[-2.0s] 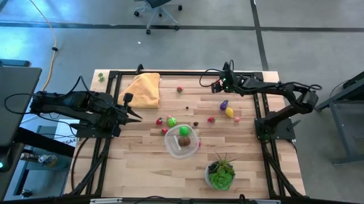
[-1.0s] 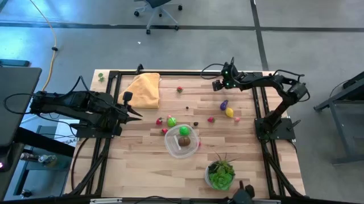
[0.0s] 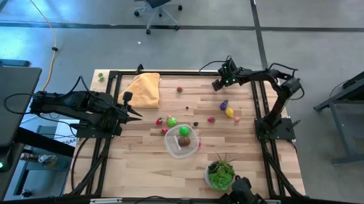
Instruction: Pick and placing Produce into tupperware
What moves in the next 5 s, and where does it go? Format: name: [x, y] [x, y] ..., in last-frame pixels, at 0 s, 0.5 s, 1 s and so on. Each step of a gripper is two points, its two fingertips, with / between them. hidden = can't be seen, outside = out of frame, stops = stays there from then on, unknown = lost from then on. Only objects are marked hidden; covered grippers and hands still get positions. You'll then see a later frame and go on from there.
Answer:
robot's right gripper: [214, 85]/[219, 83] [214, 83]/[219, 80] [215, 83]/[219, 81] [214, 83]/[218, 81] [215, 83]/[217, 82] [215, 84]/[218, 83] [217, 82]/[219, 81] [208, 95]/[209, 94] [193, 123]/[194, 120] [189, 138]/[189, 135] [191, 139]/[191, 136]

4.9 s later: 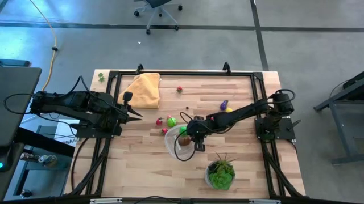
robot's right gripper: [191, 139]/[191, 136] [191, 140]/[191, 136] [190, 140]/[190, 135] [191, 121]/[192, 117] [222, 110]/[226, 108] [228, 108]/[233, 106] [230, 112]/[234, 111] [229, 112]/[236, 109] [227, 112]/[234, 109] [224, 115]/[231, 111] [224, 115]/[231, 112]

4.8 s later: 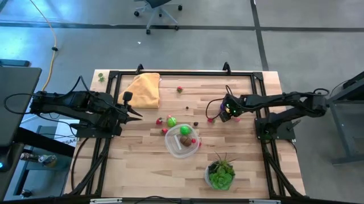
yellow lemon: hidden hidden hidden [218, 96] [206, 99] [187, 116] [173, 138] hidden hidden hidden hidden
robot's right gripper: [224, 116]/[231, 112] [224, 114]/[230, 111] [224, 114]/[229, 112] [219, 108]/[224, 105] [206, 93]/[208, 89] [182, 129]/[183, 123] [174, 143]/[174, 136] [175, 144]/[175, 137] [175, 142]/[175, 135] stops

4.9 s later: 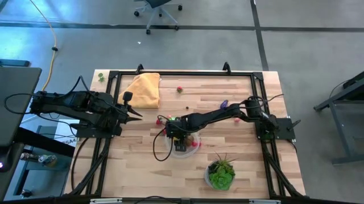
robot's right gripper: [175, 143]/[175, 134] [175, 142]/[175, 132] [188, 111]/[193, 102] [205, 101]/[213, 94] [214, 104]/[222, 103] [218, 102]/[226, 104] [220, 102]/[228, 106] [218, 106]/[225, 109] stops

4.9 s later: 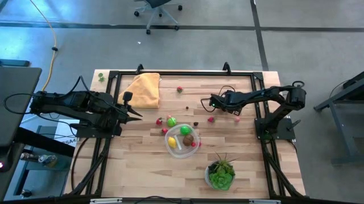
purple eggplant: hidden hidden hidden hidden hidden hidden [205, 96] [191, 108] [179, 131] [177, 137] [177, 137]
robot's right gripper: [219, 104]/[225, 107] [219, 105]/[224, 107] [219, 105]/[224, 107] [218, 105]/[223, 106] [218, 106]/[223, 105] [218, 106]/[222, 104] [207, 100]/[211, 97] [194, 112]/[195, 106] [181, 138]/[181, 133] [180, 143]/[180, 137] [180, 140]/[180, 134]

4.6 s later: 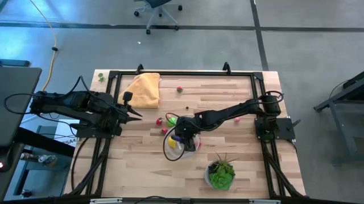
robot's right gripper: [180, 143]/[180, 137] [180, 139]/[180, 134] [180, 139]/[180, 133] [191, 117]/[192, 110] [211, 120]/[212, 114] [212, 122]/[212, 115] [211, 122]/[211, 116] [212, 123]/[211, 117] stops

